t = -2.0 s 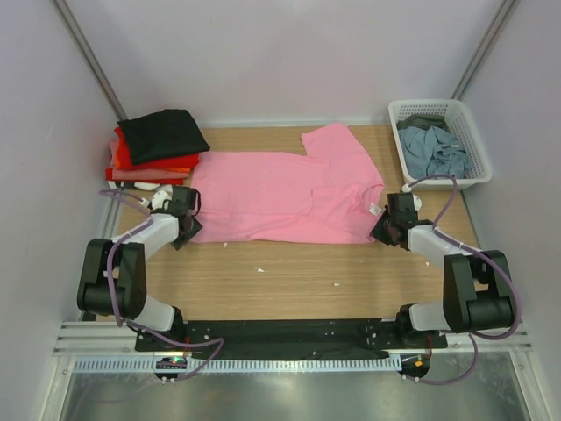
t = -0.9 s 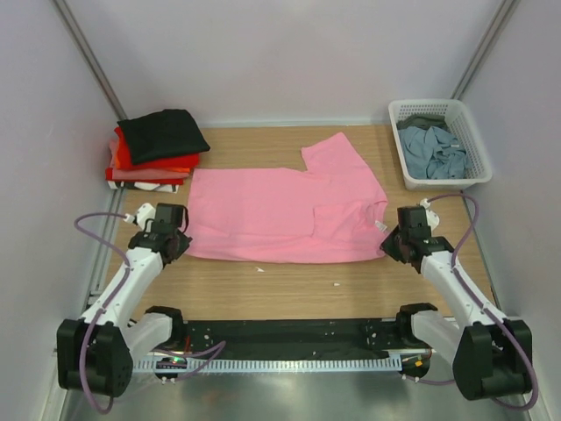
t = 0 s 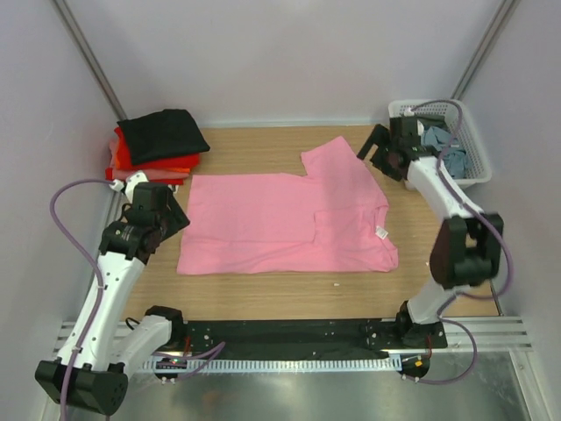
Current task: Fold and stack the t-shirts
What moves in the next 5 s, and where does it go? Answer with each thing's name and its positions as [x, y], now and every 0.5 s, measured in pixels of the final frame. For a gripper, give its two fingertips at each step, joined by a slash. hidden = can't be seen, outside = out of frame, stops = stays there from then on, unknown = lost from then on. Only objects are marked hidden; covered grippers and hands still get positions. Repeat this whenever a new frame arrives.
pink t-shirt: [293, 218] [293, 218] [293, 218] [293, 218] [293, 218] [283, 228] [283, 233] stops
robot's left gripper: [160, 231]/[181, 218] [159, 231]/[179, 219] [158, 232]/[178, 220] [157, 232]/[176, 220] [164, 228]/[182, 217] [168, 201]/[185, 189] [179, 205]/[194, 195] [190, 197]/[204, 188] [191, 198]/[204, 190] [193, 192]/[205, 184] [198, 187]/[200, 186]
robot's right gripper: [360, 157]/[384, 171] [334, 128]/[354, 137] [332, 134]/[345, 139] [337, 139]/[337, 140] [329, 138]/[329, 138] [344, 206]/[344, 206] [360, 216]/[361, 216] [362, 221]/[363, 221] [360, 224]/[360, 224] stops

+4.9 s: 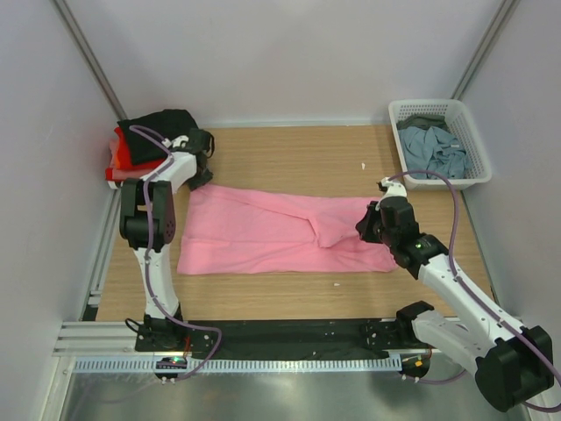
pink t-shirt: [283, 233] [283, 233] [284, 234] [286, 237] [287, 238] [287, 239] [285, 236] [283, 229] [289, 225] [297, 223] [298, 221]
robot's left gripper: [195, 188]/[202, 184] [198, 187]/[198, 187] [191, 186]/[191, 186] [189, 211]/[189, 211] [183, 234]/[189, 230] [179, 223]/[194, 213] [197, 231]/[210, 225] [220, 255]/[234, 250] [262, 276]/[277, 273] [298, 289]/[313, 286] [263, 304]/[279, 302]
robot's right gripper: [359, 225]/[359, 225] [362, 212]/[363, 212] [379, 202]/[379, 202] [384, 213]/[385, 213] [371, 223]/[398, 232] [354, 220]/[381, 230] [339, 225]/[365, 232] [316, 174]/[340, 179] [276, 151]/[297, 154] [262, 148]/[281, 151] [271, 141]/[290, 146]

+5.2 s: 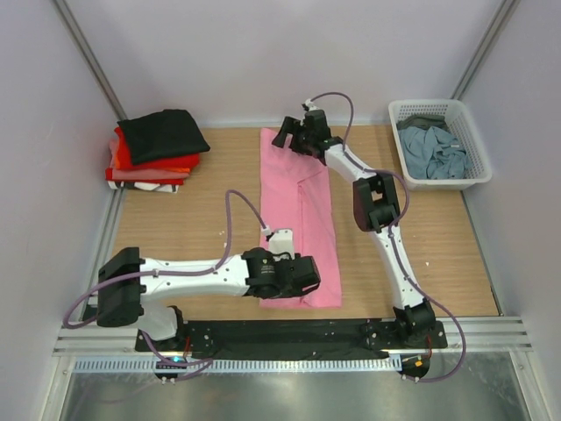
pink t-shirt: [299, 220] [299, 221] [299, 221] [299, 221] [300, 222] [300, 222] [300, 222] [300, 222] [299, 219] [297, 210] [297, 196]
robot's left gripper: [279, 287]/[295, 286] [309, 275]/[319, 276] [314, 281]/[320, 282] [305, 291]/[313, 292] [281, 275]/[301, 275] [239, 293]/[258, 291] [247, 299]/[266, 297] [259, 302]/[267, 300] [266, 304]/[266, 304] [261, 279]/[262, 279] [258, 235]/[259, 235]
robot's right gripper: [273, 143]/[293, 148] [296, 134]/[320, 139] [327, 175]/[352, 182] [337, 183]/[363, 190] [330, 255]/[355, 263] [331, 300]/[354, 305] [333, 302]/[348, 305] [338, 304]/[341, 304] [340, 304]/[340, 304] [332, 274]/[332, 274] [335, 222]/[335, 222]

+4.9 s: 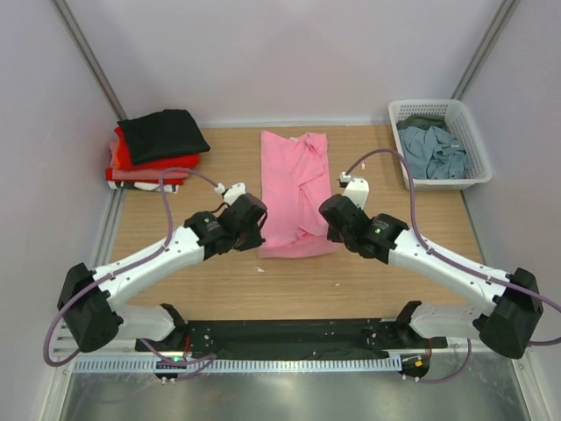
pink t-shirt: [297, 196] [297, 194] [297, 191] [297, 190] [297, 190] [297, 190] [297, 190] [297, 190] [297, 194] [297, 211] [298, 221]
robot's left gripper: [258, 239]/[259, 239] [265, 217]/[265, 217] [266, 197]/[268, 197] [247, 182]/[259, 178] [235, 238]/[255, 231] [248, 242]/[265, 234] [255, 243]/[270, 236] [262, 243]/[272, 238] [270, 243]/[270, 243] [269, 266]/[269, 266] [264, 272]/[264, 272]
robot's right gripper: [335, 226]/[335, 226] [334, 208]/[334, 208] [326, 190]/[329, 190] [324, 171]/[349, 174] [327, 232]/[350, 237] [328, 237]/[345, 242] [330, 240]/[339, 243] [332, 241]/[334, 241] [334, 242]/[334, 242] [341, 254]/[342, 254] [343, 264]/[343, 265]

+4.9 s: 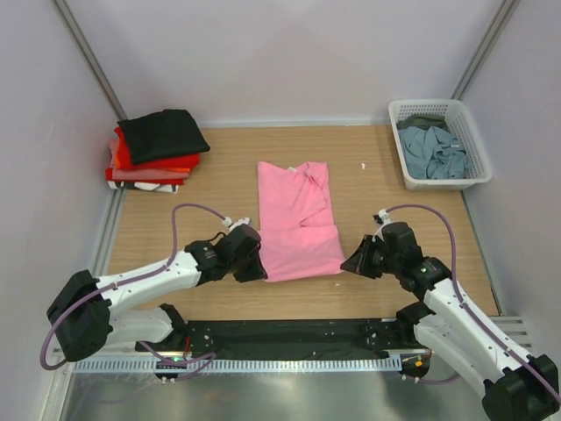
pink t-shirt: [298, 223] [297, 206] [295, 206] [295, 198] [295, 194] [296, 194] [298, 195] [291, 189] [233, 155] [227, 129] [194, 107]
robot's left gripper: [265, 274]/[265, 274] [264, 236]/[265, 236] [260, 225]/[261, 225] [255, 154]/[269, 144] [247, 176]/[263, 165] [250, 179]/[264, 172] [270, 176]/[274, 174] [269, 164]/[270, 164] [231, 121]/[231, 120] [219, 99]/[220, 98] [182, 69]/[184, 67]
robot's right gripper: [343, 266]/[343, 266] [340, 235]/[341, 235] [336, 220]/[336, 220] [318, 128]/[339, 138] [324, 181]/[347, 190] [330, 209]/[353, 217] [338, 231]/[363, 237] stops

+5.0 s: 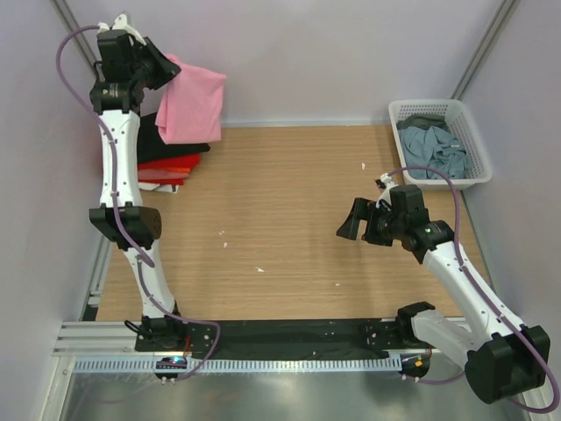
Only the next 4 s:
pink t-shirt: [191, 104] [170, 119] [162, 123] [163, 129] stops
robot's left gripper: [177, 69]/[179, 67] [149, 84]/[151, 82] [126, 97]/[129, 95] [115, 126]/[127, 114] [99, 132]/[120, 112] [89, 122]/[115, 100] [183, 163]/[215, 154] [183, 237]/[214, 230] [186, 233]/[216, 227]

